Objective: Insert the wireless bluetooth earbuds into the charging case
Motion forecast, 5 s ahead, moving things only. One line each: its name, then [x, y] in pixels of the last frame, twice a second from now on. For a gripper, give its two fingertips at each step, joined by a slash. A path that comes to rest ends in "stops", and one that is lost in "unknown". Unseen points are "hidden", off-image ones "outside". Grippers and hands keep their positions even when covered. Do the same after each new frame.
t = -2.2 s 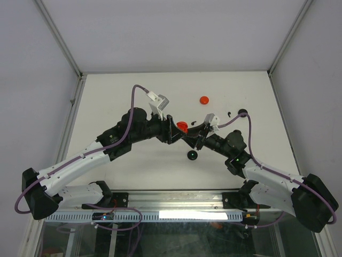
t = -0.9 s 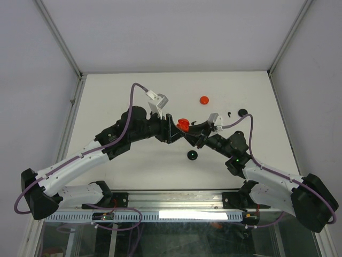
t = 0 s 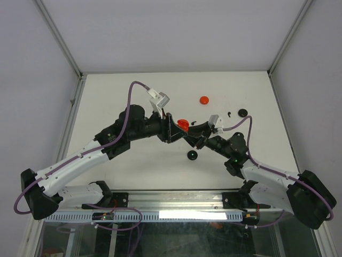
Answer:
red charging case: [183, 125] [183, 126] [182, 131] [181, 134] [187, 137] [198, 140] [206, 147] [192, 151] [184, 153] [187, 156] [190, 158]
black charging case with green light: [192, 155] [192, 155] [192, 155] [192, 155] [192, 155] [192, 155] [192, 155] [181, 157] [175, 158] stops
robot's left gripper: [183, 129]/[188, 133] [181, 126]/[189, 131] [170, 118]/[181, 124] [181, 127]/[186, 133] [182, 129]/[185, 135] [159, 118]/[172, 124] [141, 118]/[158, 124] [138, 118]/[155, 123] [138, 118]/[155, 123] [137, 119]/[155, 124] [135, 118]/[153, 122]
robot's right gripper: [178, 131]/[180, 128] [179, 133]/[180, 129] [178, 137]/[179, 134] [177, 139]/[178, 135] [177, 142]/[178, 139] [191, 142]/[193, 141] [204, 152]/[207, 152] [191, 158]/[194, 158] [183, 159]/[188, 158] [194, 141]/[209, 141] [224, 117]/[239, 122]

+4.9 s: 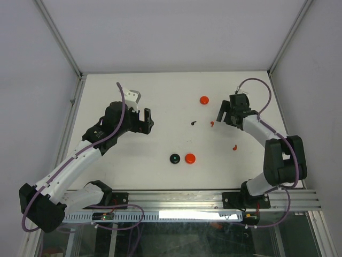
black charging case: hidden [243, 113] [233, 114] [221, 115] [209, 116] [192, 119] [178, 124] [172, 126] [171, 126] [168, 129] [169, 134]
robot's left gripper: [135, 118]/[153, 123] [135, 118]/[153, 122] [134, 118]/[153, 122] [137, 119]/[155, 124] [141, 121]/[158, 125] [150, 122]/[163, 125] [163, 127]/[169, 127] [166, 129]/[170, 129] [169, 127]/[170, 128] [165, 131]/[167, 132] [165, 132]/[166, 135]
robot's right gripper: [220, 119]/[236, 123] [237, 106]/[248, 114] [239, 110]/[248, 116] [236, 115]/[244, 119] [209, 114]/[218, 115] [188, 119]/[196, 115] [173, 129]/[180, 120] [166, 131]/[172, 122] [166, 130]/[172, 121] [165, 136]/[174, 119] [173, 139]/[179, 120]

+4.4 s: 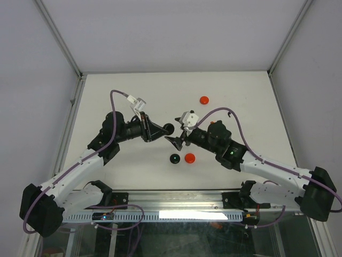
black charging case: [168, 128] [169, 133] [169, 137] [167, 141] [167, 142] [168, 142] [168, 141] [167, 139] [161, 127] [154, 123] [152, 123]
robot's left gripper: [166, 130]/[168, 131] [165, 131]/[166, 134] [165, 137]/[166, 140] [164, 141]/[164, 145] [164, 141]/[164, 145] [165, 141]/[165, 145] [165, 142]/[165, 146] [165, 143]/[165, 147] [159, 128]/[160, 131] [151, 125]/[154, 128] [149, 125]/[152, 127]
robot's right gripper: [165, 136]/[174, 120] [172, 139]/[179, 120] [170, 141]/[174, 121] [170, 138]/[174, 119] [170, 142]/[172, 124] [168, 144]/[169, 126] [169, 140]/[172, 123] [170, 139]/[173, 122] [177, 128]/[187, 115] [193, 120]/[206, 114] [189, 119]/[198, 115]

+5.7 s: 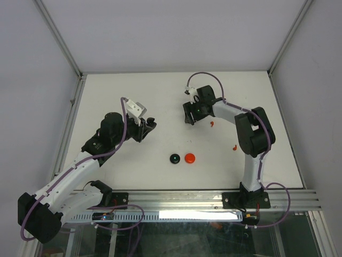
black charging case: [151, 123] [151, 122] [151, 122] [151, 122] [152, 123] [153, 123] [154, 123] [157, 122] [161, 122] stops
robot's left gripper: [149, 126]/[152, 128] [149, 125]/[152, 127] [149, 125]/[152, 127] [149, 125]/[152, 127] [149, 125]/[152, 127] [151, 126]/[153, 128] [151, 125]/[154, 127] [154, 125]/[156, 127] [159, 124]/[160, 127] stops
robot's right gripper: [186, 122]/[194, 118] [187, 130]/[194, 127] [190, 126]/[195, 124] [190, 125]/[195, 123] [190, 125]/[194, 123] [191, 124]/[193, 123] [189, 125]/[190, 124] [183, 114]/[184, 113] [172, 117]/[174, 115] [164, 121]/[166, 118] [163, 121]/[164, 119]

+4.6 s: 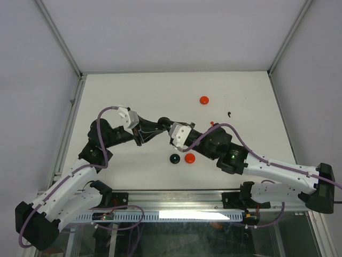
robot's right gripper: [163, 123]/[165, 120] [163, 120]/[164, 118] [161, 121]/[163, 118] [161, 123]/[162, 120] [161, 124]/[162, 121] [161, 127]/[163, 123] [160, 130]/[168, 117] [162, 123]/[178, 107] [162, 122]/[179, 109] [167, 122]/[185, 108] [164, 123]/[181, 110]

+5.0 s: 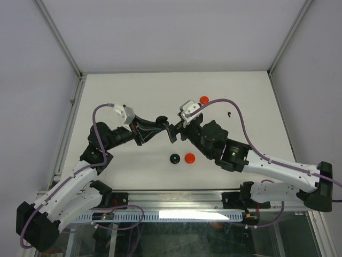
black charging case: [162, 122] [162, 122] [162, 122] [160, 122] [159, 122] [159, 122] [159, 122] [159, 122] [158, 121] [155, 118] [154, 119]
black earbud: [164, 125] [164, 125] [163, 124] [162, 124] [161, 124] [161, 124] [161, 124] [161, 124] [160, 123] [157, 120] [155, 121]
black earbud: [229, 114] [229, 114] [229, 114] hidden hidden [229, 114] [229, 114] [228, 115] [220, 112] [201, 104] [176, 113]
robot's left gripper: [160, 125]/[162, 128] [160, 125]/[162, 128] [160, 125]/[161, 128] [158, 124]/[159, 127] [157, 125]/[159, 128] [157, 124]/[159, 127] [157, 124]/[159, 127] [157, 124]/[159, 127] [156, 122]/[158, 124] [153, 121]/[155, 123] [152, 121]/[154, 124]
robot's right gripper: [164, 123]/[181, 110] [168, 122]/[186, 110] [179, 116]/[197, 106] [207, 110]/[222, 107] [226, 112]/[234, 113] [227, 112]/[232, 113] [228, 111]/[231, 112] [228, 113]/[230, 114] [220, 106]/[222, 106] [200, 100]/[202, 101] [174, 111]/[175, 110]

